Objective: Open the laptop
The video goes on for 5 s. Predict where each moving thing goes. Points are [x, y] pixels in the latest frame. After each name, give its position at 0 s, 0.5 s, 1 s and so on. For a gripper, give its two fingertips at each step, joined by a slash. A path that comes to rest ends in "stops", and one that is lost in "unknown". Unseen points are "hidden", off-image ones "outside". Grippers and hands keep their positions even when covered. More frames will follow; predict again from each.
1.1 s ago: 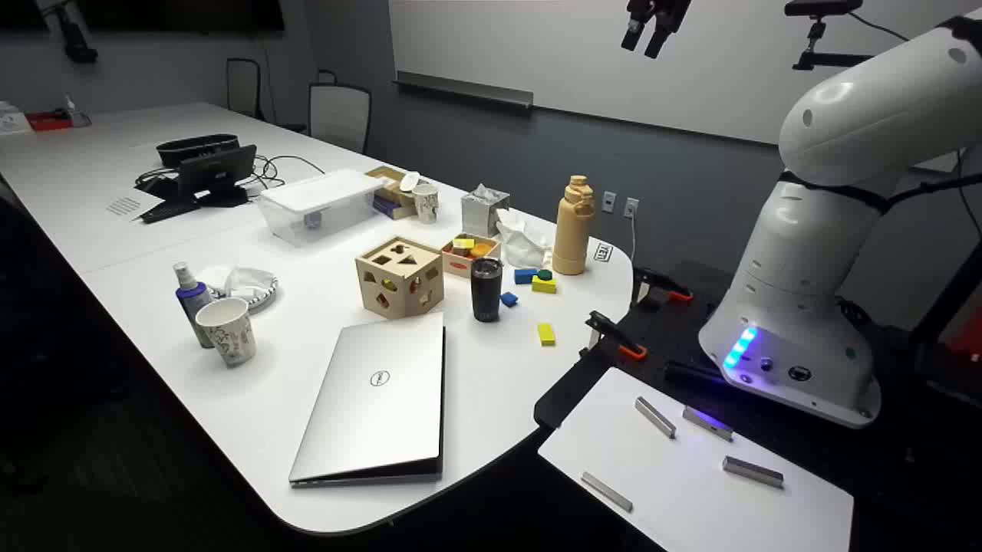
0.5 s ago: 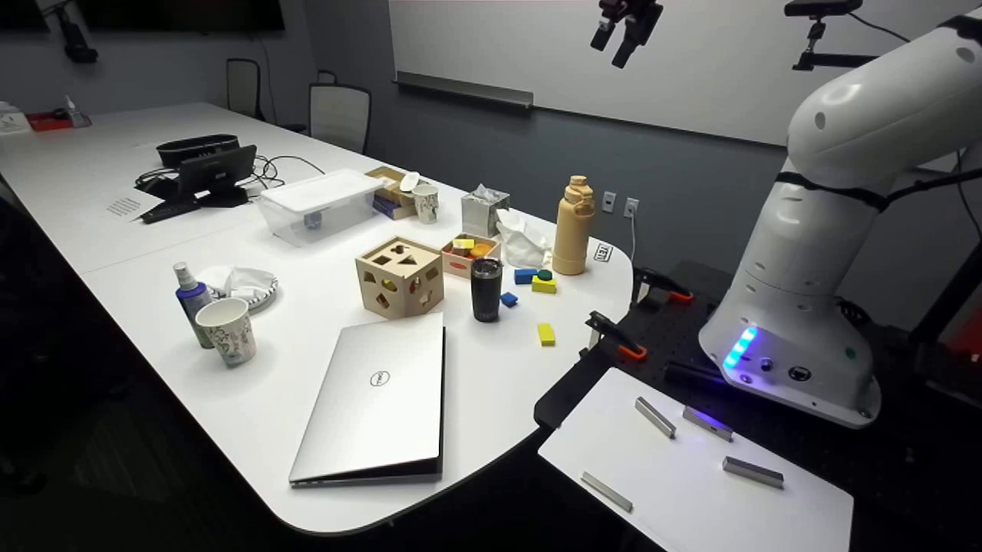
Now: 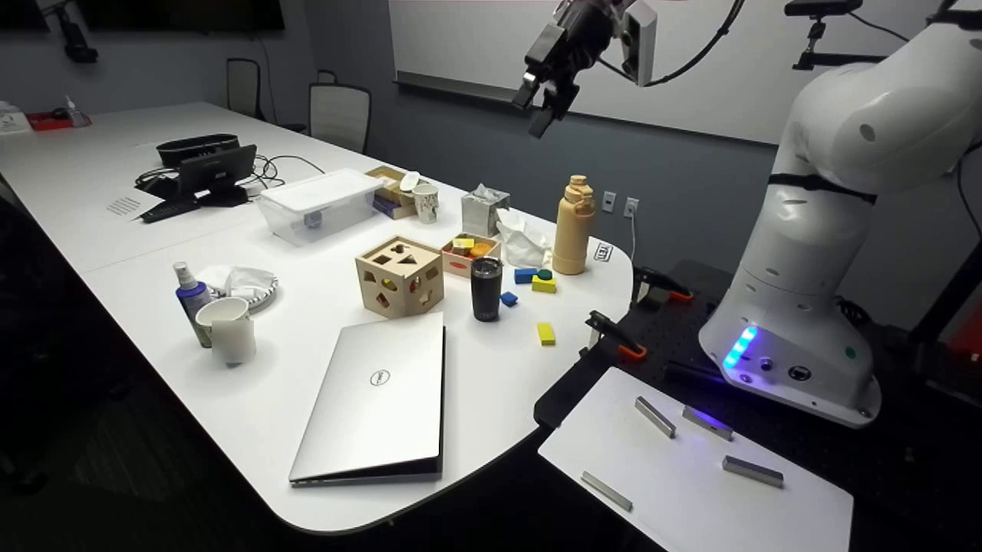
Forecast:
gripper: [532, 135]/[518, 108] [500, 218]/[490, 194] [490, 273]/[483, 255] [500, 330]/[492, 323] [483, 366]/[473, 362] [464, 389]/[454, 388] [448, 389]/[438, 389] [436, 387]/[426, 386] [430, 380]/[420, 378] [412, 360]/[401, 355] [386, 341]/[376, 333]

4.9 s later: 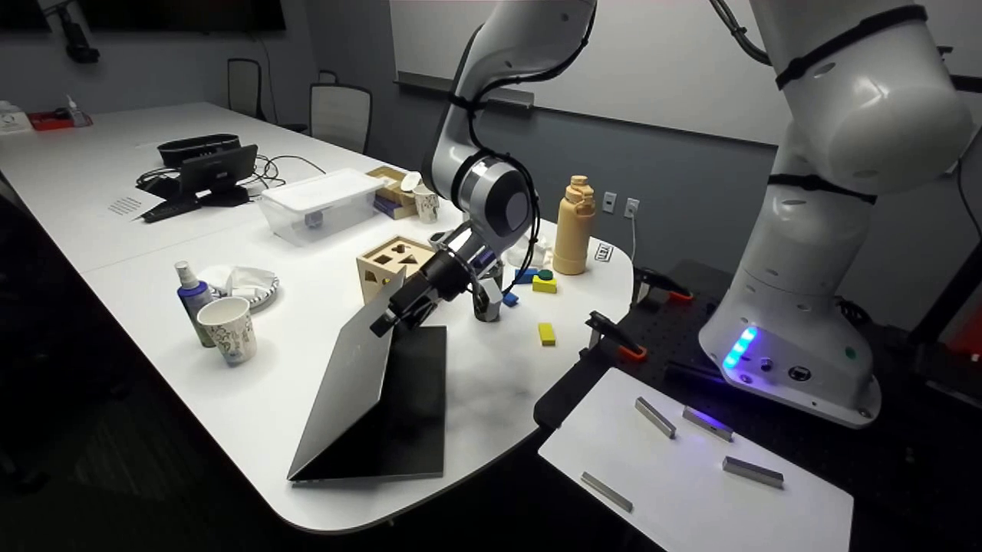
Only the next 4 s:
silver Dell laptop: [377, 393] [377, 394] [373, 394] [365, 392] [354, 389] stops
gripper: [390, 343]/[380, 336] [365, 338]/[355, 330] [336, 344]/[327, 338] [312, 343]/[302, 336] [288, 346]/[277, 340] [271, 352]/[262, 348] [285, 329]/[283, 321] [347, 232]/[350, 219] [423, 160]/[432, 145]

